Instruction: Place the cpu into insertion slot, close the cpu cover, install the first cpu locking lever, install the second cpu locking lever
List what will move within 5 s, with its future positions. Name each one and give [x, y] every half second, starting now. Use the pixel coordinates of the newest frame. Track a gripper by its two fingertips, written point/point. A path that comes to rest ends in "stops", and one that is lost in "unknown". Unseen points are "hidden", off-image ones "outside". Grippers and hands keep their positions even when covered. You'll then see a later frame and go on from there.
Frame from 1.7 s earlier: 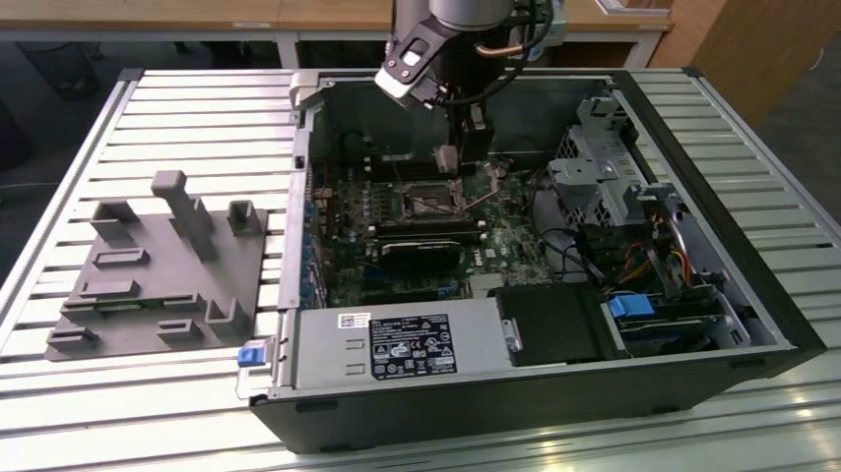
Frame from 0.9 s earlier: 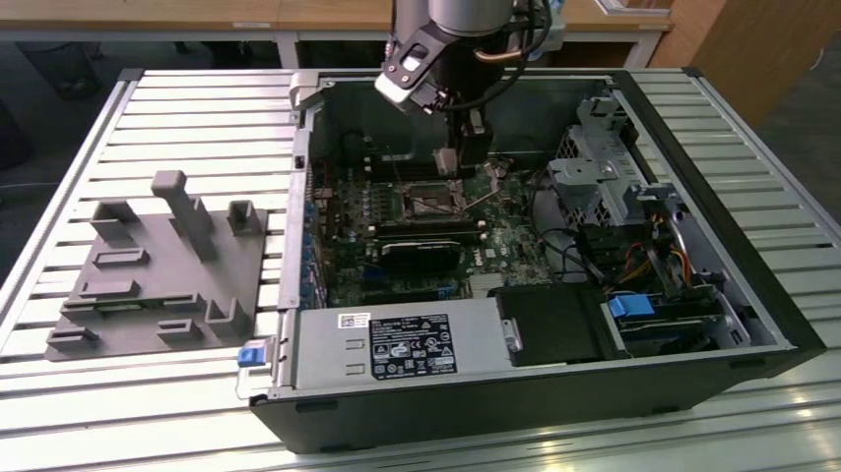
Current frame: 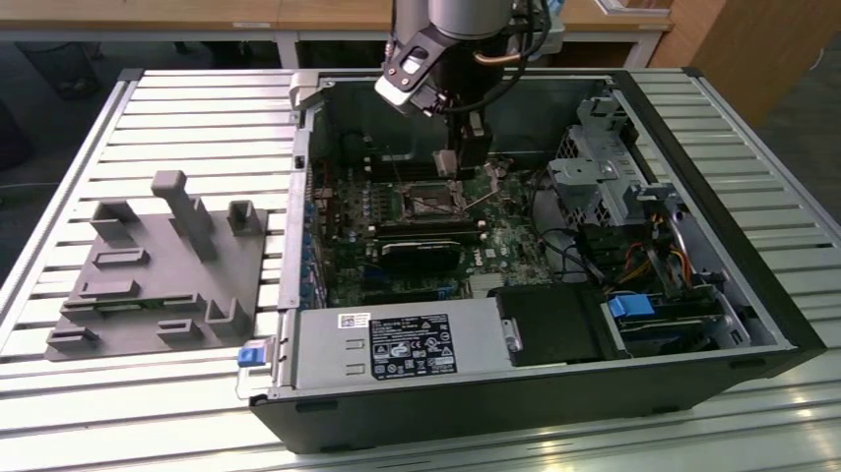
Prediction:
silver CPU chip: [447, 163] [446, 164] [445, 166] [443, 167] [442, 169] [438, 172] [436, 174] [435, 177] [434, 180] stops
gripper: [462, 190]/[455, 165] [462, 191]/[455, 166] [460, 194]/[454, 169] [458, 194]/[452, 169] [457, 196]/[450, 172] [453, 198]/[447, 173] [451, 200]/[444, 176] [449, 203]/[443, 179] [449, 205]/[443, 181] stops

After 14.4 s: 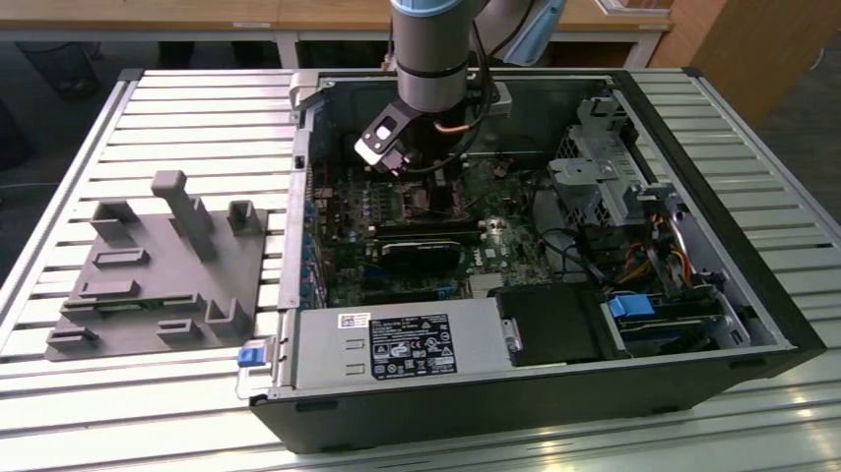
gripper: [436, 223]/[431, 196] [436, 222]/[431, 195] [435, 221]/[431, 194] [436, 219]/[431, 192] [436, 216]/[431, 190] [436, 215]/[431, 188] [435, 212]/[432, 192] [435, 209]/[433, 198] [434, 204]/[434, 203] stops

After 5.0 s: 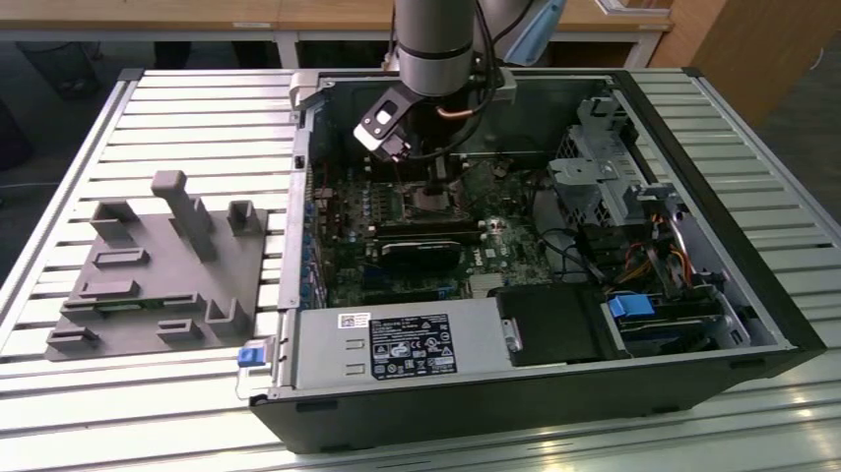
gripper: [434, 201]/[434, 201] [434, 200]/[434, 200] [434, 199]/[434, 199] [434, 198]/[434, 197] [434, 197]/[434, 196] [434, 195]/[434, 195] [434, 193]/[434, 192] [435, 187]/[434, 187] stops

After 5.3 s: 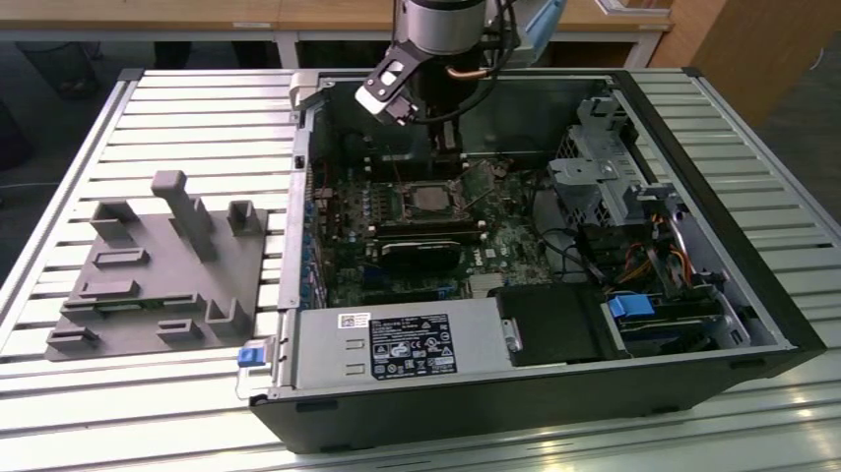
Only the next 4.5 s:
gripper: [439, 180]/[439, 180] [441, 177]/[441, 177] [451, 176]/[451, 176] [458, 175]/[458, 175] [469, 175]/[469, 174] [473, 176]/[473, 175] [477, 176]/[477, 176] [479, 176]/[479, 176] [482, 176]/[482, 175] [489, 176]/[489, 175]

